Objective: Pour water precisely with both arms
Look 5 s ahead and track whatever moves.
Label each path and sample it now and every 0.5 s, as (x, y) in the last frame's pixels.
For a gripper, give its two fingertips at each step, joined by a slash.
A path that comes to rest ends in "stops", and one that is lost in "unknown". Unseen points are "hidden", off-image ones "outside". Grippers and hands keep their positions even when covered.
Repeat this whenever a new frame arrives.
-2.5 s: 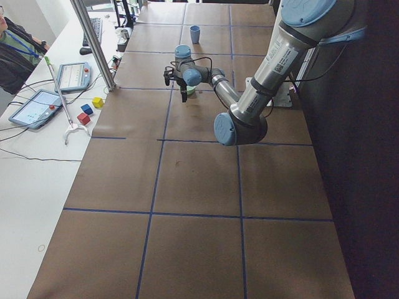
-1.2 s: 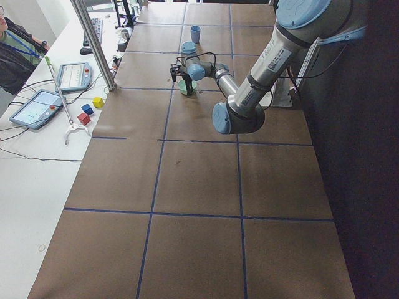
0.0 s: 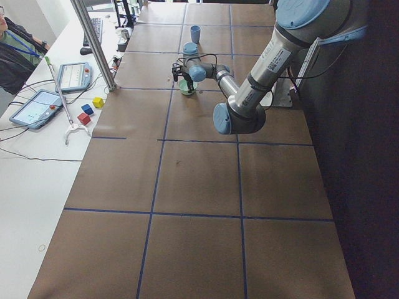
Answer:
light green bowl: (187, 87) (184, 87) (182, 87) (179, 87) (174, 90) (169, 94) (168, 95) (168, 96) (168, 97) (170, 102) (177, 118)
robot's left gripper: (190, 93)/(190, 92) (190, 91)/(189, 91) (187, 90)/(187, 90) (182, 91)/(182, 91) (174, 107)/(174, 106) (173, 102)/(173, 102) (171, 103)/(171, 102) (171, 103)/(171, 102) (170, 104)/(170, 104) (173, 108)/(173, 108) (180, 126)/(180, 125)

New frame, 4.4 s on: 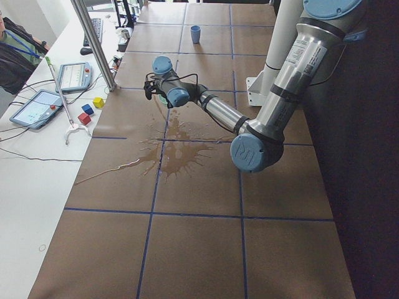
light green bowl: (168, 98) (176, 114) (181, 133) (186, 151) (188, 163) (188, 165) (188, 165) (188, 165) hidden hidden hidden
robot's left gripper: (172, 106)/(172, 106) (178, 120)/(178, 120) (182, 143)/(182, 143) (184, 162)/(184, 161) (184, 173)/(184, 172) (186, 174)/(187, 173) (187, 175)/(188, 171) (177, 178)/(181, 161) (169, 197)/(176, 178) (170, 218)/(176, 195) (169, 225)/(175, 201)

